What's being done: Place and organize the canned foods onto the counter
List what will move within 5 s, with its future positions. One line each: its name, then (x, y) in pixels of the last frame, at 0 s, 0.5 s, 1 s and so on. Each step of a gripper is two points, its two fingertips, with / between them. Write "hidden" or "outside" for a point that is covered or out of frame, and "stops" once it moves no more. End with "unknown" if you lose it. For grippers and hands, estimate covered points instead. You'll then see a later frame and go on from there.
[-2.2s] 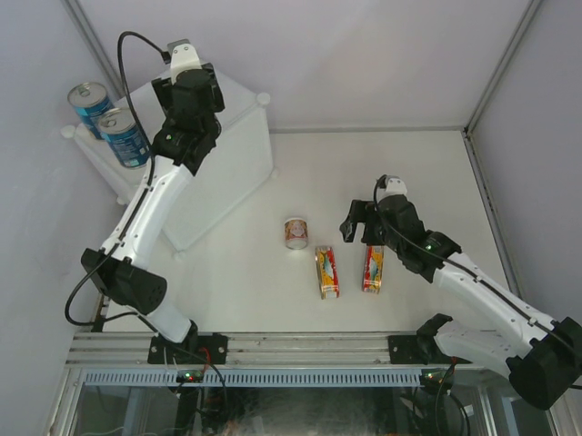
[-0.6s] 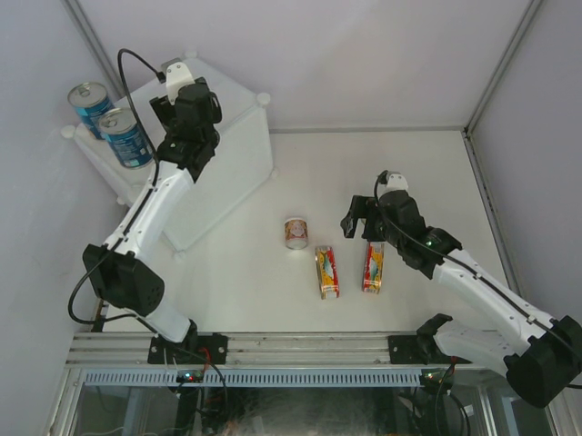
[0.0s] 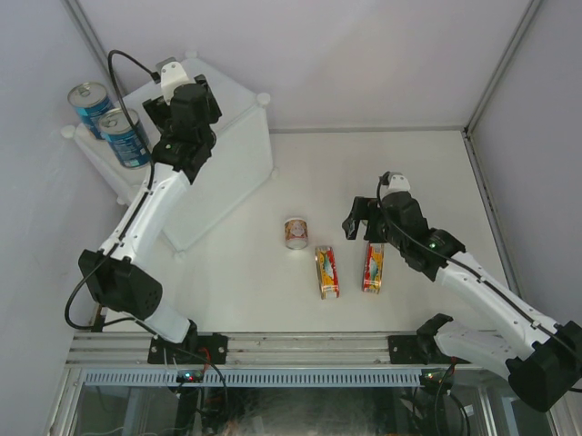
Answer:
robot's left gripper: (167, 117)/(199, 101) (161, 113)/(195, 96) (158, 109)/(195, 93) (179, 131)/(212, 123) (165, 138)/(202, 126) (156, 142)/(185, 128) (165, 139)/(192, 127) (171, 132)/(197, 120) (172, 117)/(197, 105) (172, 109)/(195, 97) (178, 90)/(200, 78)
robot's right gripper: (345, 224)/(375, 224) (345, 224)/(375, 224) (346, 223)/(376, 223) (346, 225)/(376, 226) (338, 229)/(368, 228) (333, 223)/(364, 222) (333, 223)/(363, 222) (333, 223)/(363, 222) (332, 224)/(362, 223) (332, 220)/(361, 220) (328, 220)/(358, 220)

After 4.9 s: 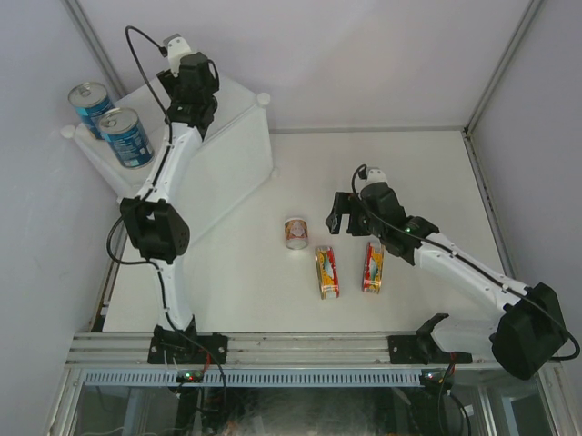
robot's left gripper: (178, 92)/(200, 80) (179, 91)/(204, 77) (179, 90)/(206, 75) (178, 83)/(205, 67) (174, 79)/(204, 63) (197, 94)/(234, 81) (252, 173)/(285, 173) (274, 215)/(304, 211) (281, 229)/(309, 221) (281, 236)/(309, 228) (284, 234)/(311, 228)
robot's right gripper: (329, 220)/(358, 220) (327, 220)/(356, 220) (326, 222)/(355, 222) (327, 224)/(356, 222) (329, 224)/(359, 222) (337, 222)/(368, 221) (352, 222)/(382, 224) (357, 222)/(387, 225) stops

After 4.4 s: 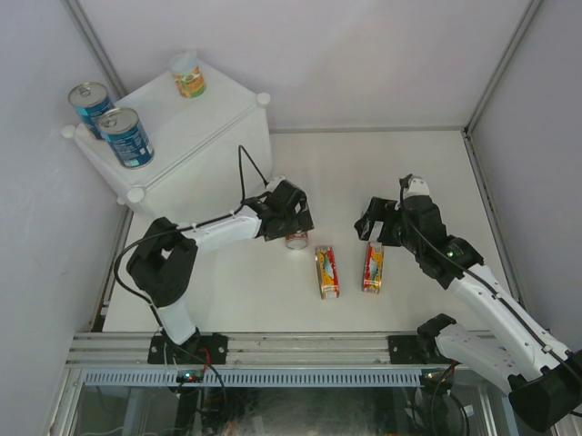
robot's left gripper: (281, 235)/(309, 227) (284, 235)/(311, 228) (287, 234)/(309, 230) (290, 232)/(308, 230) (285, 222)/(304, 222) (277, 188)/(299, 189) (238, 132)/(264, 128) (178, 108)/(201, 97) (177, 108)/(199, 97) (180, 106)/(201, 94) (179, 114)/(200, 103)
robot's right gripper: (358, 224)/(387, 227) (359, 223)/(388, 227) (359, 223)/(388, 227) (360, 223)/(390, 227) (359, 224)/(388, 228) (359, 224)/(388, 228) (355, 226)/(385, 229) (351, 226)/(380, 229) (346, 224)/(376, 227) (345, 224)/(375, 227) (343, 227)/(372, 228)

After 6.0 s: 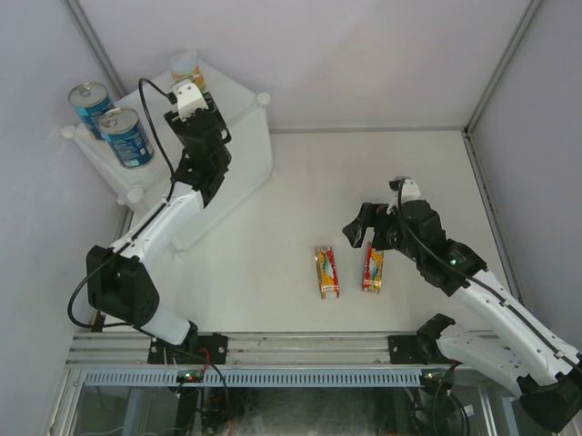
robot's left gripper: (183, 118)/(203, 107) (185, 116)/(206, 106) (186, 117)/(207, 106) (186, 118)/(207, 107) (184, 118)/(208, 105) (178, 119)/(206, 104) (176, 118)/(205, 102) (176, 118)/(205, 101) (174, 116)/(204, 99) (168, 113)/(199, 94) (159, 112)/(189, 89)
robot's right gripper: (345, 229)/(374, 228) (343, 232)/(371, 230) (342, 234)/(370, 232) (343, 235)/(371, 232) (341, 236)/(369, 233) (339, 236)/(367, 233) (338, 235)/(367, 232) (338, 236)/(366, 232) (338, 233)/(366, 230) (335, 235)/(364, 231) (334, 237)/(362, 232)

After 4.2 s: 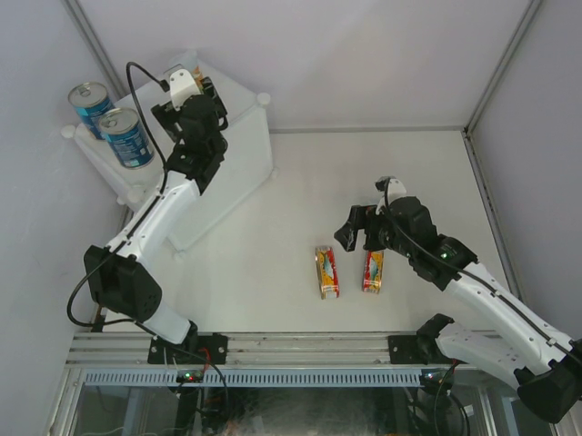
robot's left gripper: (172, 115)/(202, 97) (163, 112)/(193, 91) (161, 110)/(191, 87) (184, 108)/(212, 91) (200, 116)/(228, 104) (197, 110)/(225, 97) (189, 109)/(210, 100) (192, 107)/(210, 99) (207, 112)/(222, 105) (202, 116)/(217, 110) (194, 110)/(207, 103)
robot's right gripper: (336, 235)/(364, 230) (335, 236)/(363, 231) (333, 236)/(361, 232) (334, 235)/(362, 231) (335, 234)/(362, 230) (334, 232)/(362, 228) (333, 232)/(361, 228) (330, 233)/(358, 229) (327, 231)/(354, 227) (325, 231)/(352, 227) (322, 231)/(349, 228)

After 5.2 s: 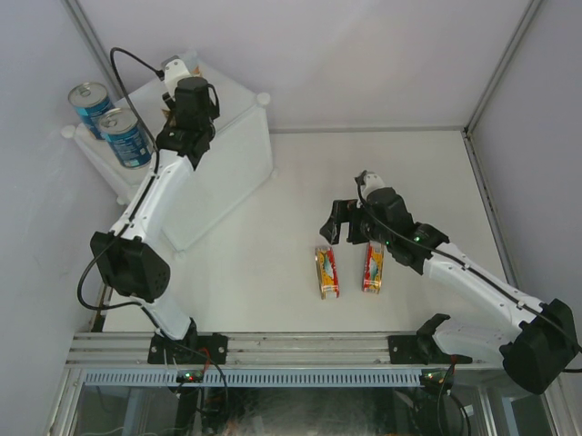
small red and white can: (177, 109) hidden hidden hidden hidden hidden hidden hidden hidden hidden (157, 97)
robot's left gripper: (189, 111)/(203, 104) (181, 112)/(196, 105) (179, 112)/(194, 105) (178, 113)/(194, 106) (174, 119)/(189, 112) (164, 117)/(179, 109) (164, 117)/(176, 106) (163, 117)/(172, 103) (164, 115)/(174, 102) (174, 108)/(185, 96) (174, 98)/(186, 87)
robot's right gripper: (321, 231)/(348, 227) (319, 231)/(347, 227) (318, 231)/(345, 228) (319, 231)/(346, 227) (319, 231)/(346, 227) (316, 231)/(343, 228) (314, 229)/(341, 226) stops

